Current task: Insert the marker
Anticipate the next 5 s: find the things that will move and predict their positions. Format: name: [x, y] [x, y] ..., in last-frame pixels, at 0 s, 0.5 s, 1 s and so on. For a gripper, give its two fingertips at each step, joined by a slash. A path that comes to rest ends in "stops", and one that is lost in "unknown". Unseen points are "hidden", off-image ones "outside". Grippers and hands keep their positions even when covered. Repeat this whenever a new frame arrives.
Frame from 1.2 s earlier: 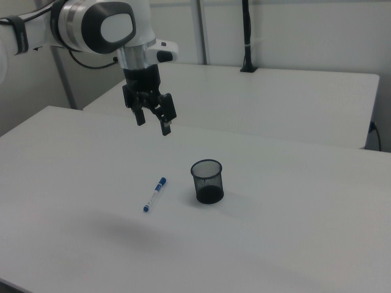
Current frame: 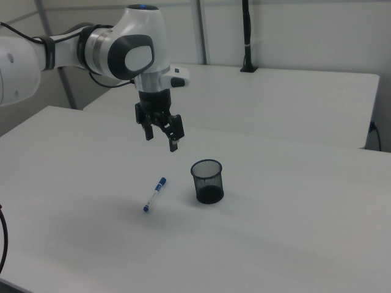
blue and white marker: [155, 195] [155, 195] [155, 195] [154, 195] [152, 195] [156, 190] [180, 166] [203, 143] [209, 157] [214, 172] [212, 175]
gripper: [174, 150]/[152, 140] [173, 152]/[150, 143] [169, 165]/[147, 158] [167, 184]/[154, 182] [163, 187]/[155, 186] [163, 180]/[158, 179] [172, 136]/[167, 136] [209, 125]/[204, 124] [213, 143]/[207, 142] [211, 149]/[200, 147] [161, 144]/[137, 140]

